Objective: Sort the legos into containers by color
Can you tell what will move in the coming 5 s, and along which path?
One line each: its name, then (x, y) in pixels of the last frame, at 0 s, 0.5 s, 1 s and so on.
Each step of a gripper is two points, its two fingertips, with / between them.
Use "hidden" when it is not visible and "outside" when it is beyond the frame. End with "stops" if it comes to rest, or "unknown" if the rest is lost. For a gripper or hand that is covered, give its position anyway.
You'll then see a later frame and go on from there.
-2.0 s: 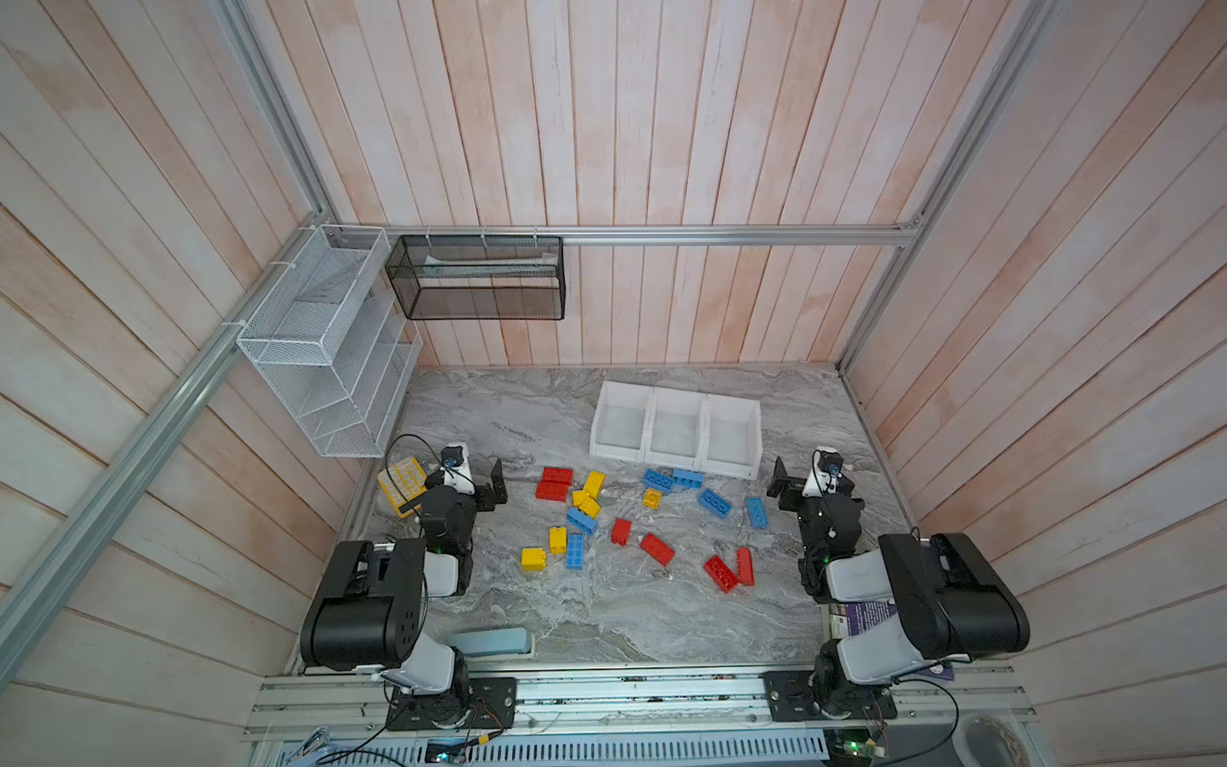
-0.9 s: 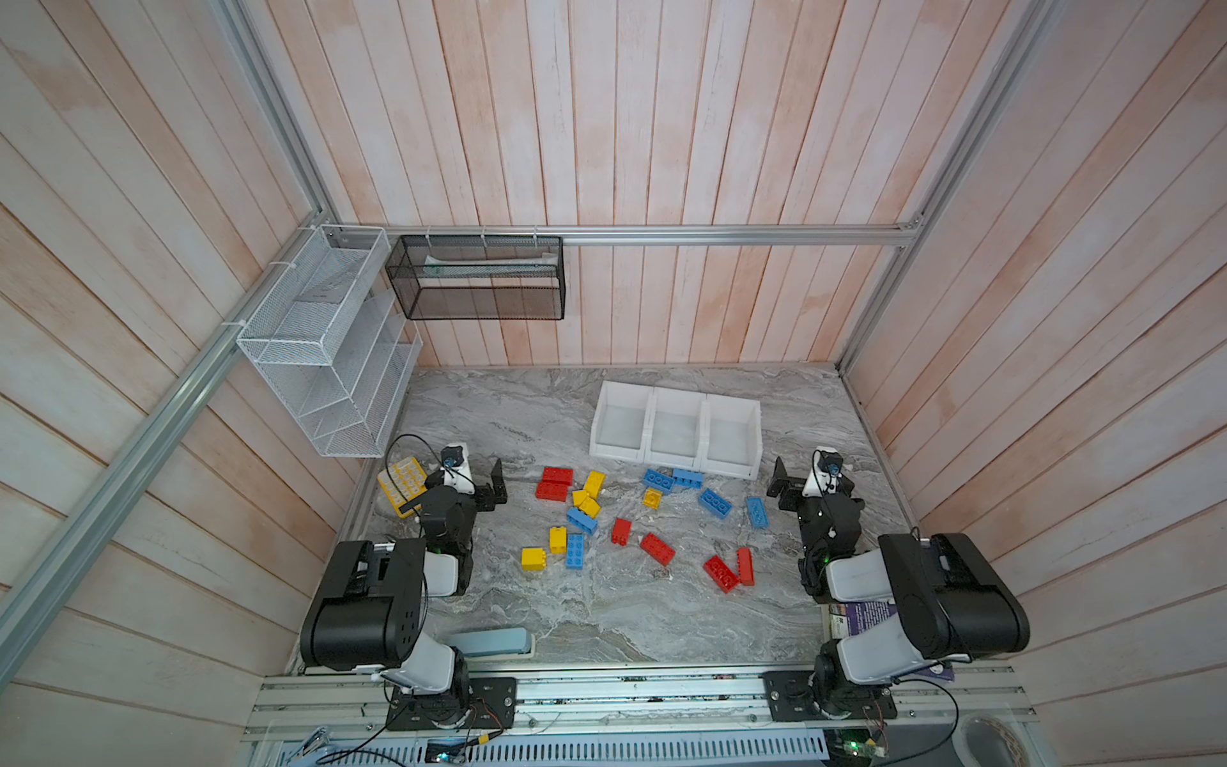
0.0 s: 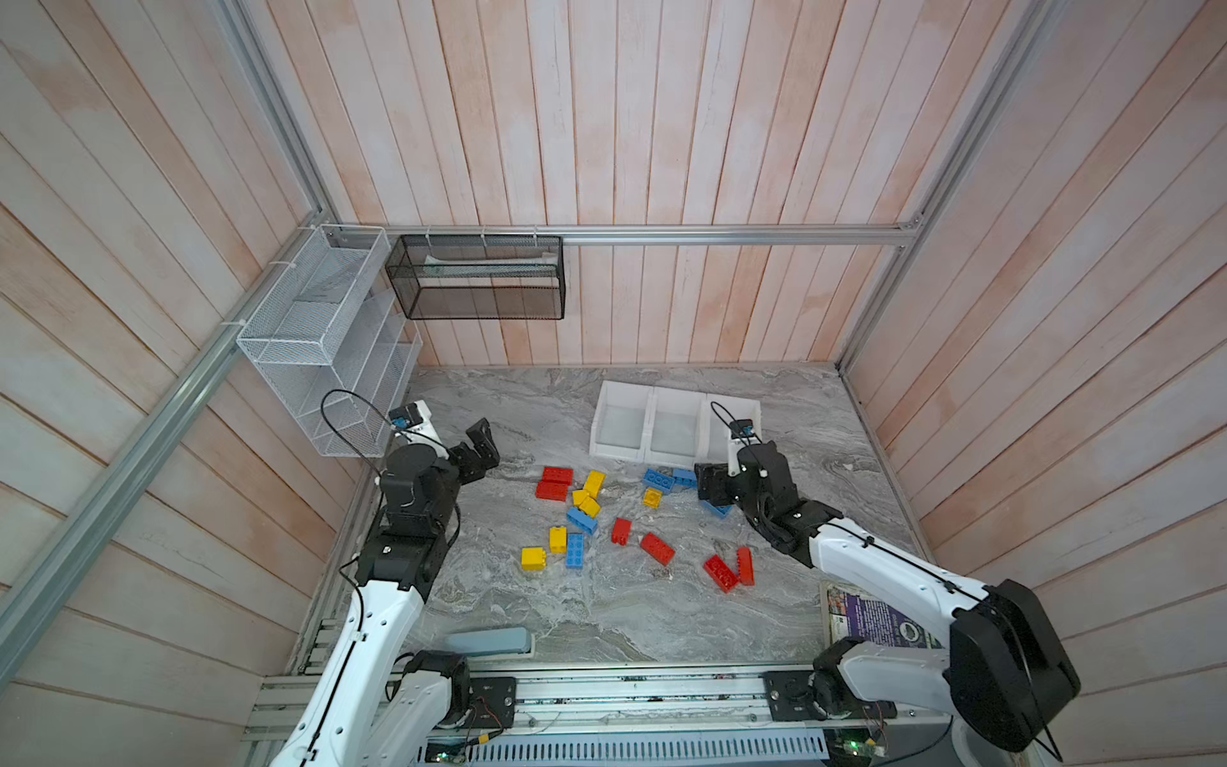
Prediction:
small yellow lego brick: (652, 499) hidden hidden hidden hidden hidden hidden hidden (728, 450) (721, 447) hidden
left gripper: (485, 418)/(466, 431) (494, 441)/(475, 449) (500, 447)/(477, 456) (504, 449)/(479, 456) (504, 449)/(479, 456) (508, 452)/(485, 455) (524, 461)/(509, 450) (550, 480)/(547, 446) (551, 488)/(549, 453) (557, 511)/(555, 473) (555, 544)/(553, 508)
right gripper: (698, 497)/(696, 466) (645, 508)/(647, 477) (623, 510)/(625, 477) (625, 504)/(620, 478) (627, 502)/(623, 481) (643, 490)/(642, 470) (677, 467)/(677, 449) (726, 442)/(727, 425) (725, 446)/(727, 428) (726, 436)/(725, 412) (711, 462)/(706, 434)

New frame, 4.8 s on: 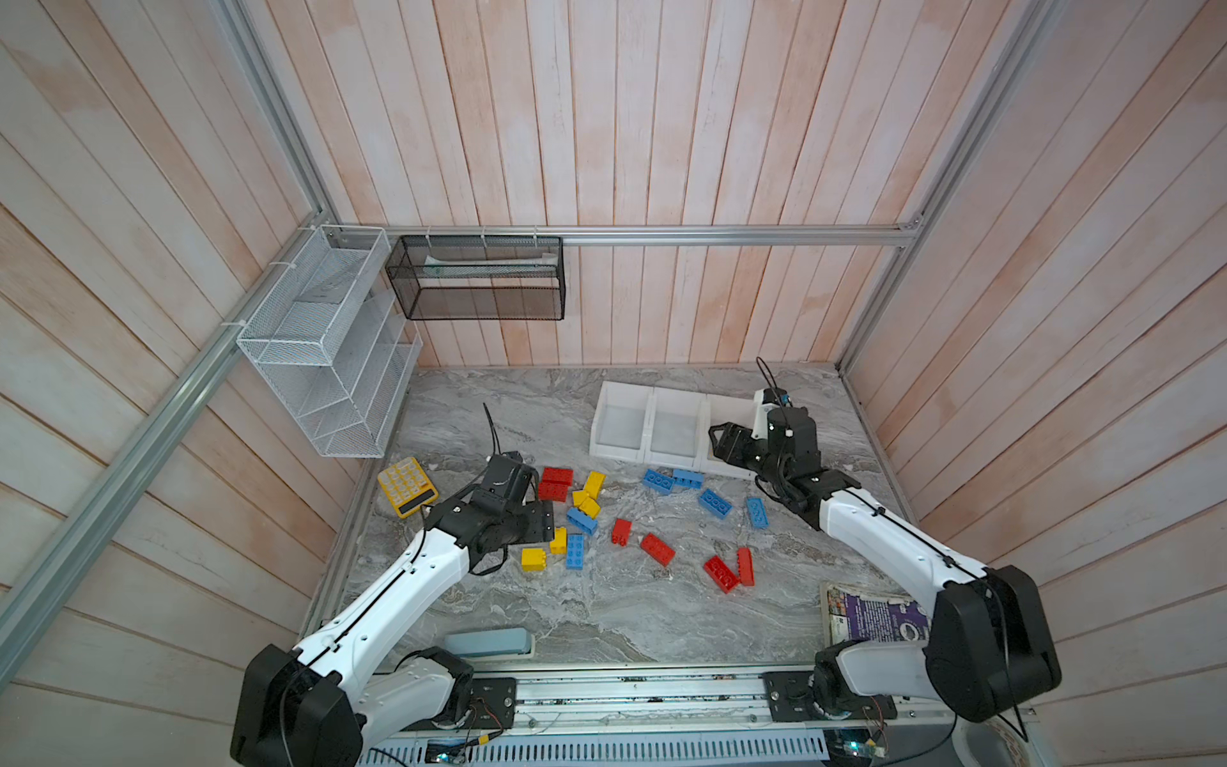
large square yellow lego brick: (533, 558) (533, 558) (533, 558) hidden hidden hidden hidden (677, 439) (719, 428) (734, 420) (736, 453)
left gripper: (554, 539)/(552, 502) (555, 550)/(553, 513) (554, 561)/(552, 526) (548, 567)/(546, 541) (550, 560)/(548, 541) (566, 525)/(564, 504) (619, 475)/(617, 452) (681, 449)/(677, 426) (723, 437)/(717, 416) (736, 430)/(730, 408) (742, 430)/(736, 405)
right gripper: (713, 454)/(709, 428) (708, 470)/(703, 441) (704, 481)/(698, 451) (704, 481)/(698, 451) (704, 481)/(698, 451) (707, 482)/(700, 451) (717, 485)/(710, 449) (732, 487)/(727, 449) (746, 489)/(742, 447) stops

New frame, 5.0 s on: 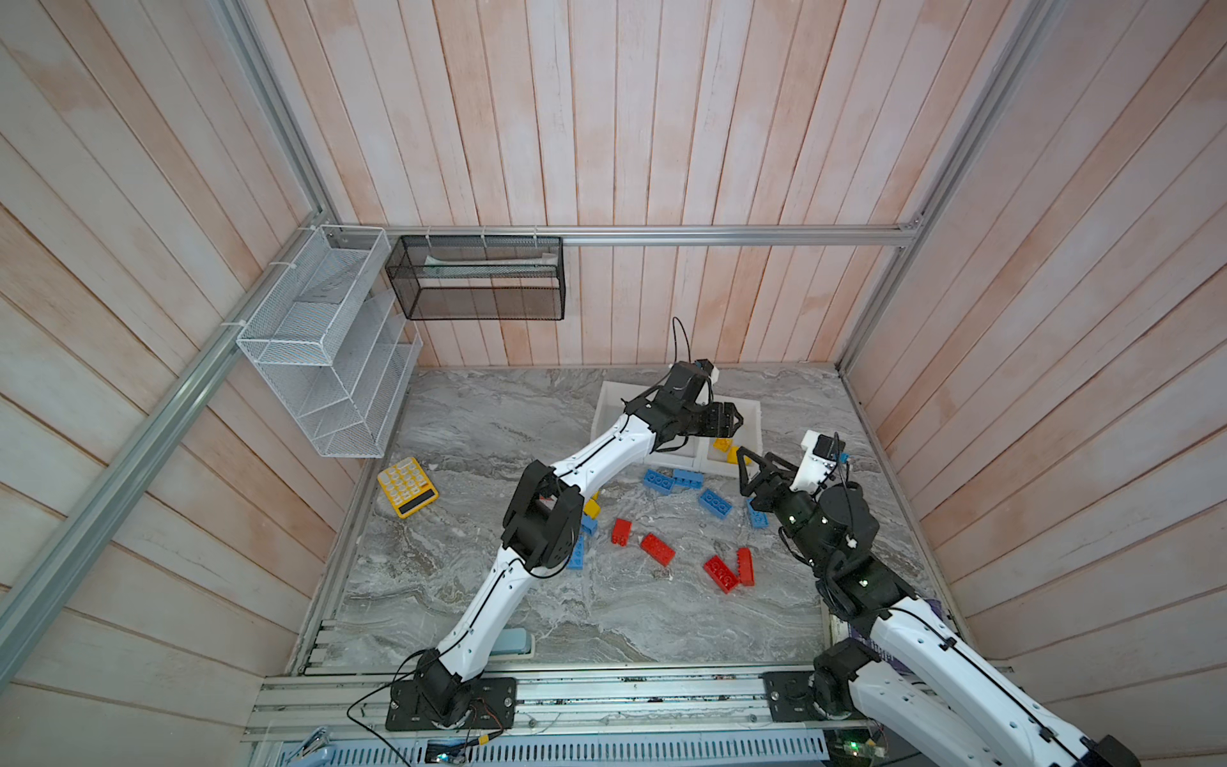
small yellow lego brick: hidden (581, 499) (581, 499) (581, 499) hidden hidden hidden hidden hidden (635, 464) (708, 425)
left gripper: (742, 430)/(736, 405) (661, 408)/(667, 372) (594, 449)/(593, 411) (527, 490)/(519, 450) (515, 508)/(505, 468) (515, 516)/(505, 475) (514, 516)/(504, 474) (514, 516)/(504, 474) (516, 514)/(506, 474) (529, 516)/(521, 477) (540, 523)/(534, 483)
right gripper: (742, 491)/(740, 447) (729, 489)/(721, 449) (671, 497)/(663, 461) (613, 505)/(606, 473) (587, 507)/(583, 478) (572, 511)/(571, 482) (569, 512)/(568, 488) (569, 510)/(569, 491) (581, 499)/(579, 477) (638, 476)/(633, 456) (712, 434)/(706, 415)

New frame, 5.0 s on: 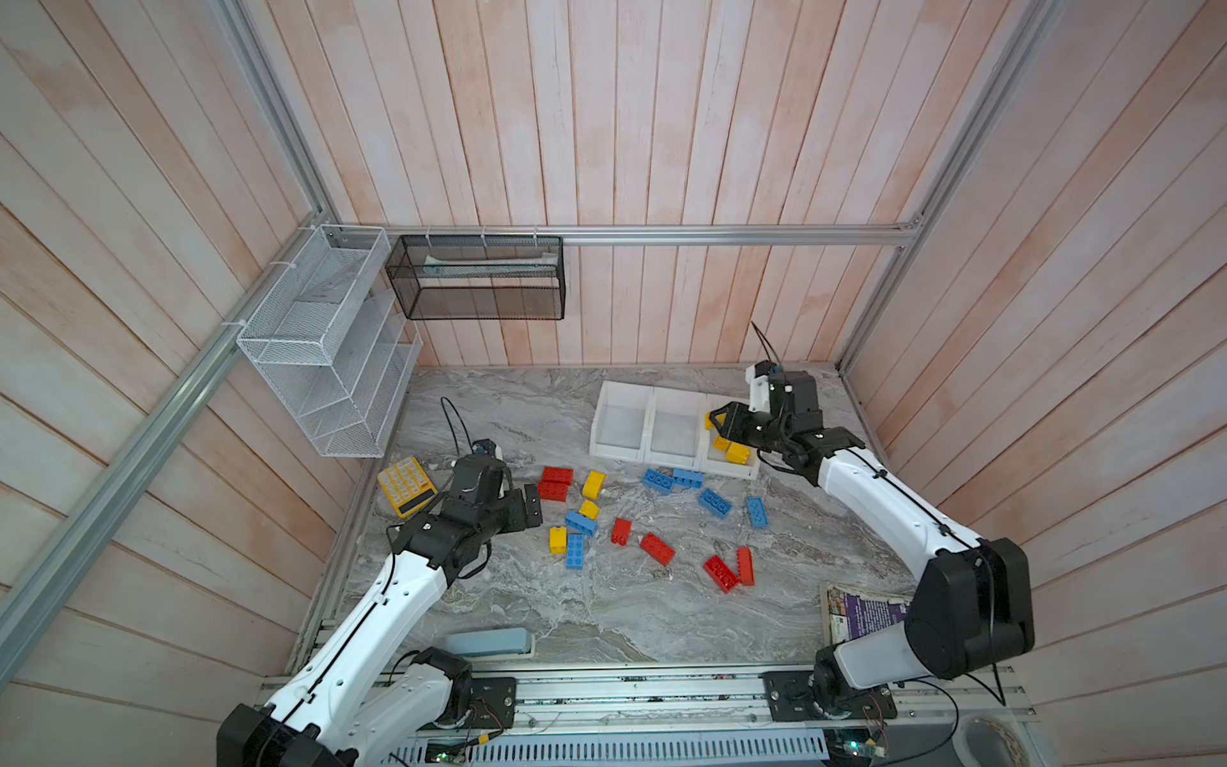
small yellow lego brick: (713, 422) (723, 432) (733, 441) hidden hidden (732, 437) stops
left gripper: (541, 523)/(535, 483) (546, 526)/(542, 488) (550, 529)/(548, 493) (556, 536)/(554, 498) (562, 546)/(561, 508) (567, 549)/(566, 512) (570, 544)/(569, 515) (569, 536)/(569, 521) (569, 519)/(569, 509) (586, 485)/(585, 474) (606, 477)/(603, 450)
right gripper: (717, 431)/(711, 412) (723, 432)/(719, 414) (729, 434)/(727, 416) (720, 441)/(713, 413) (705, 461)/(694, 429) (698, 476)/(687, 444) (698, 480)/(687, 448) (698, 482)/(686, 450) (698, 482)/(686, 449) (704, 476)/(691, 442) (711, 476)/(698, 440)

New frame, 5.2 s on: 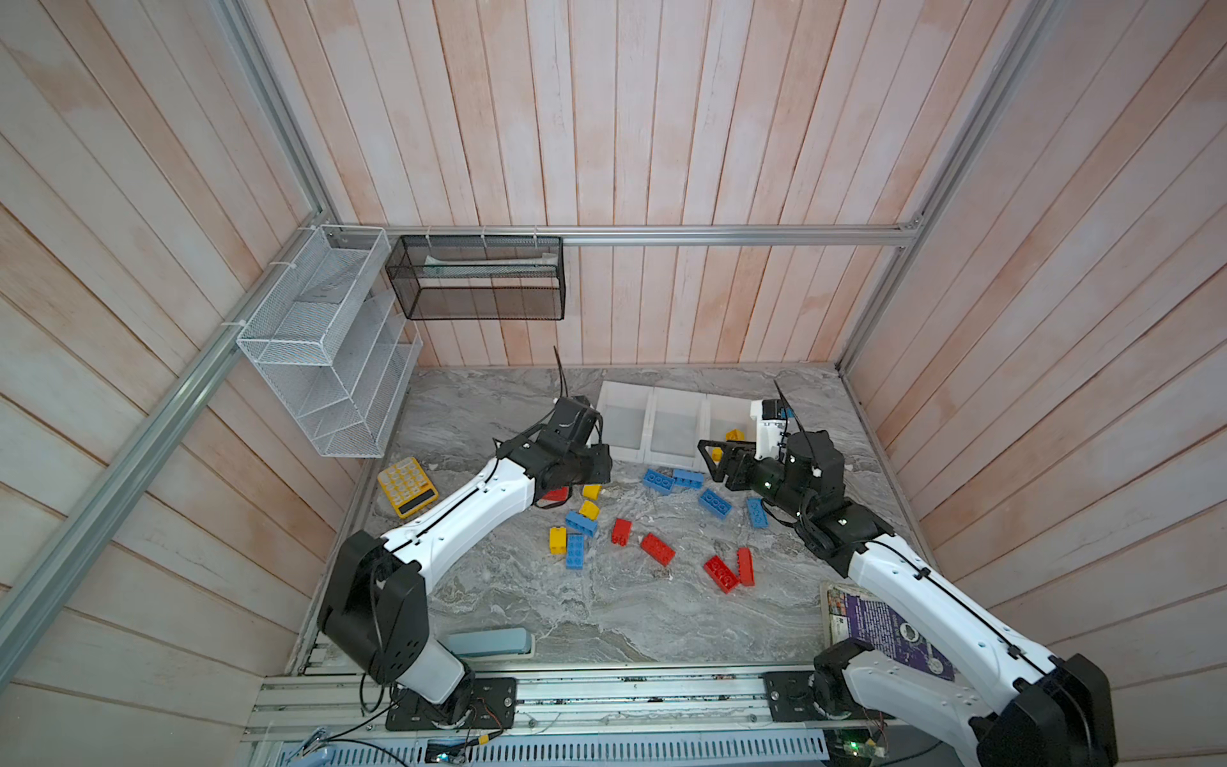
yellow lego brick: (558, 541) (558, 541) (558, 541) hidden hidden (617, 481) (698, 453) (714, 452) (730, 451) stops
left gripper: (612, 479)/(608, 445) (575, 546)/(573, 508) (572, 549)/(572, 518) (570, 548)/(570, 526) (575, 539)/(575, 518) (619, 489)/(617, 466) (700, 456)/(696, 435) (725, 447)/(719, 425) (750, 437)/(742, 414) (700, 437)/(694, 410) (616, 480)/(615, 442)
right gripper: (713, 477)/(700, 441) (707, 479)/(694, 445) (705, 482)/(692, 447) (704, 483)/(690, 449) (704, 483)/(690, 449) (721, 479)/(704, 439) (729, 481)/(711, 437) (730, 484)/(714, 441) (732, 487)/(717, 445) (730, 487)/(715, 447) (654, 497)/(645, 463)

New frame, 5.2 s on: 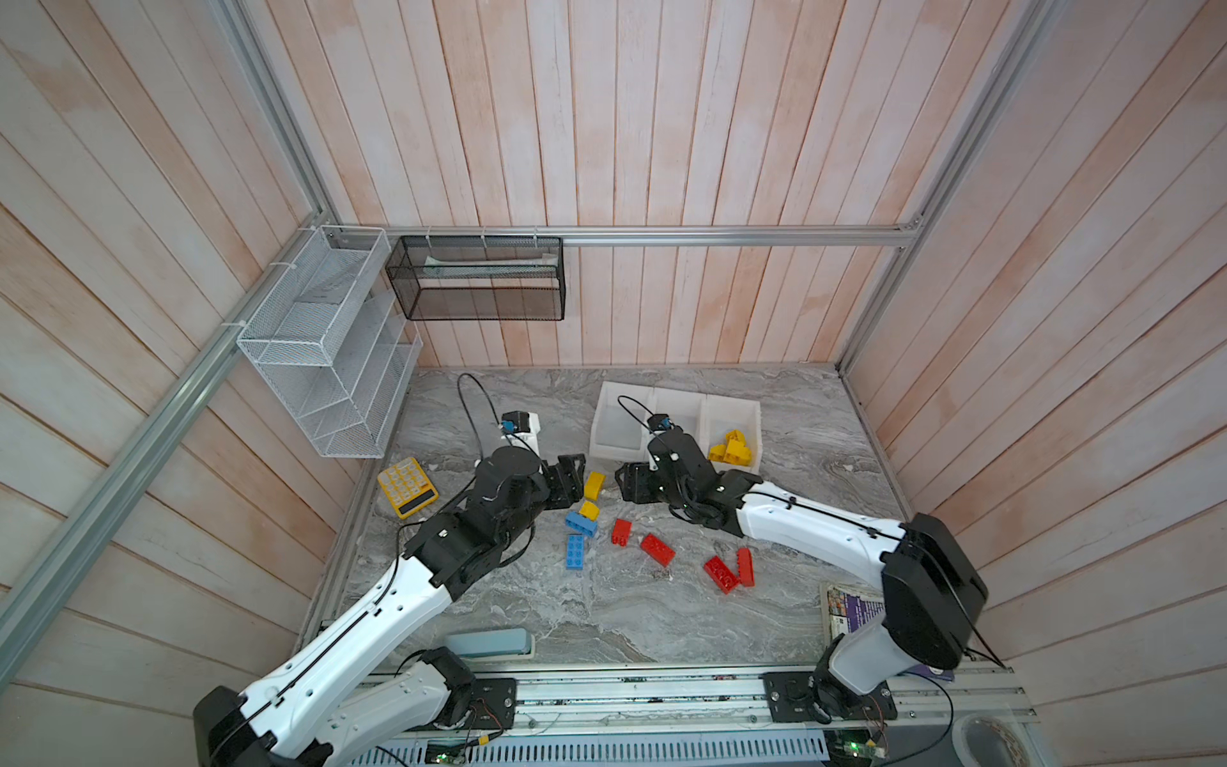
yellow lego brick: (594, 483) hidden hidden hidden hidden (664, 435) (754, 418) hidden (721, 426) stops
left gripper: (583, 497)/(583, 454) (541, 520)/(539, 474) (536, 531)/(534, 483) (541, 535)/(539, 490) (549, 537)/(547, 495) (566, 535)/(564, 496) (591, 526)/(589, 490) (602, 517)/(600, 484) (611, 510)/(609, 479) (608, 517)/(608, 490) (608, 520)/(608, 499)
right gripper: (623, 500)/(617, 470) (577, 497)/(575, 464) (577, 495)/(578, 469) (591, 484)/(591, 461) (609, 472)/(605, 450) (663, 456)/(659, 435) (749, 438)/(747, 420) (739, 435)/(737, 416) (733, 434)/(729, 412) (727, 443)/(721, 418) (727, 443)/(721, 418)

